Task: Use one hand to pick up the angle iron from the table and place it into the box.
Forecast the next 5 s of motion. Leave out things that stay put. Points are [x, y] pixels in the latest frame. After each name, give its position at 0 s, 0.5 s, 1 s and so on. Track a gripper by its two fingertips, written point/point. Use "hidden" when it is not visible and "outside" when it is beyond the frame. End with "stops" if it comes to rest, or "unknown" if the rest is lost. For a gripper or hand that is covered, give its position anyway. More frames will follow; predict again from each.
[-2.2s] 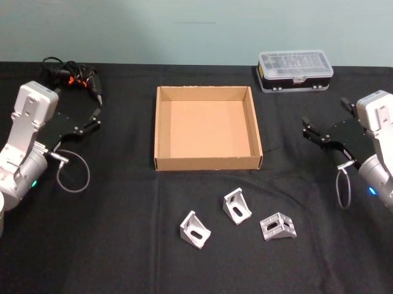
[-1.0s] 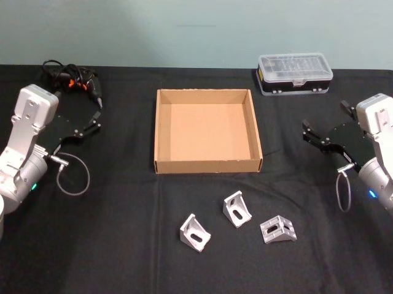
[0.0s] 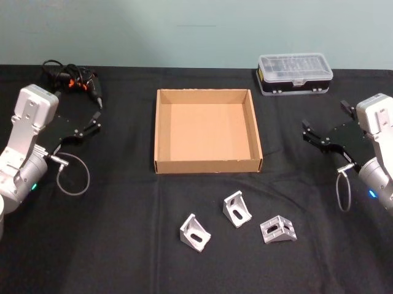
robot's right gripper: [306, 123]/[342, 104] [308, 117]/[345, 100] [316, 93]/[353, 70] [311, 93]/[340, 58] [289, 151]/[300, 113] [283, 201]/[281, 160] [290, 227]/[283, 185] [286, 237]/[278, 196] [286, 250]/[277, 209] stops

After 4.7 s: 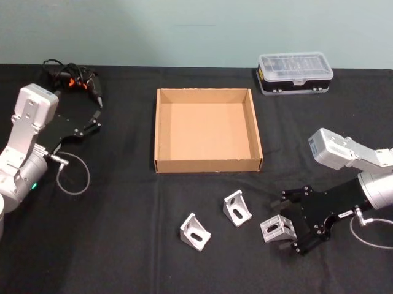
silver angle bracket: [278, 228] [278, 228] [277, 228] [270, 211] [256, 164] [246, 105] [232, 92] [228, 104] [224, 112] [222, 115] [222, 115]
robot's right gripper: [284, 248]/[275, 208] [283, 249]/[274, 211] [278, 239]/[273, 218] [275, 232]/[271, 214] [257, 169]/[256, 150] [244, 108]/[250, 91] [228, 99]/[235, 84] [224, 109]/[231, 96] [222, 110]/[229, 97] [218, 118]/[232, 91] [218, 115]/[234, 86]

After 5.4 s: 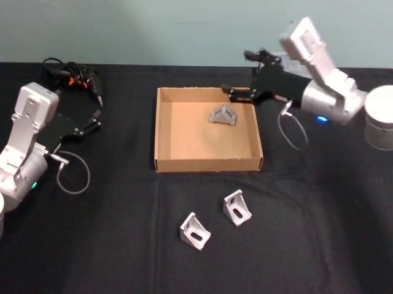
silver angle bracket: [237, 208] [237, 208] [237, 208] [237, 208] [237, 208] [237, 208] [237, 208] [237, 208] [237, 208] [236, 205] [232, 180]
robot's right gripper: [224, 88]/[246, 56] [234, 102]/[259, 65] [234, 147]/[258, 111] [234, 184]/[258, 149] [231, 210]/[253, 176] [225, 215]/[248, 183] [222, 218]/[247, 187] [221, 215]/[245, 186] [222, 214]/[240, 191] [223, 211]/[235, 197] [217, 192]/[229, 178]

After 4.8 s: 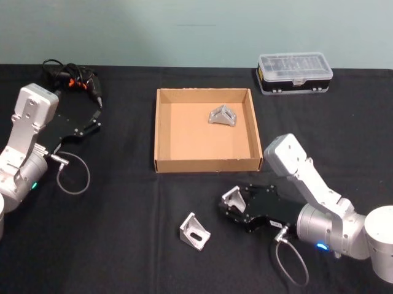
silver angle bracket: [235, 203] [228, 145] [238, 108] [236, 111] [233, 126] [231, 131] [228, 137] stops
robot's right gripper: [223, 207]/[234, 193] [215, 152]/[228, 138] [230, 101]/[244, 88] [219, 120]/[231, 107] [222, 132]/[234, 120] [221, 137]/[236, 121] [217, 140]/[242, 115] [219, 124]/[245, 99] [222, 91]/[252, 63] [202, 123]/[229, 90] [190, 175]/[211, 139]

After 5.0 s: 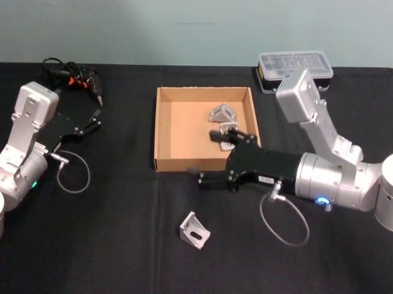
silver angle bracket: [195, 232] [195, 232] [195, 232] [195, 232] [195, 232] [195, 232] [195, 232] [190, 240] [191, 241] [186, 219] [195, 147]
robot's right gripper: [190, 175]/[211, 139] [188, 206]/[207, 168] [192, 226]/[209, 188] [189, 236]/[205, 198] [180, 238]/[195, 200] [178, 246]/[192, 207] [183, 244]/[193, 216] [187, 237]/[192, 224] [191, 230]/[192, 228] [188, 217]/[189, 215] [195, 137]/[196, 135]

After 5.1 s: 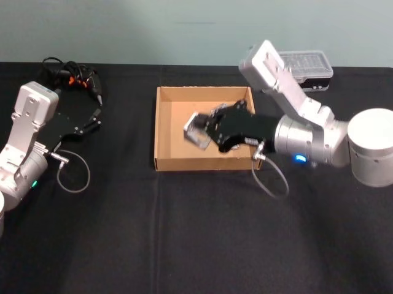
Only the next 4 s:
silver angle bracket: [197, 130] [201, 111] [195, 121] [194, 124] [201, 122] [205, 121] stops
robot's right gripper: [198, 125]/[200, 123] [203, 105]/[204, 103] [197, 114]/[198, 112] [196, 117]/[197, 116] [191, 124]/[200, 111] [188, 113]/[207, 86] [230, 72]/[261, 44] [294, 87]/[331, 67] [303, 101]/[340, 83]

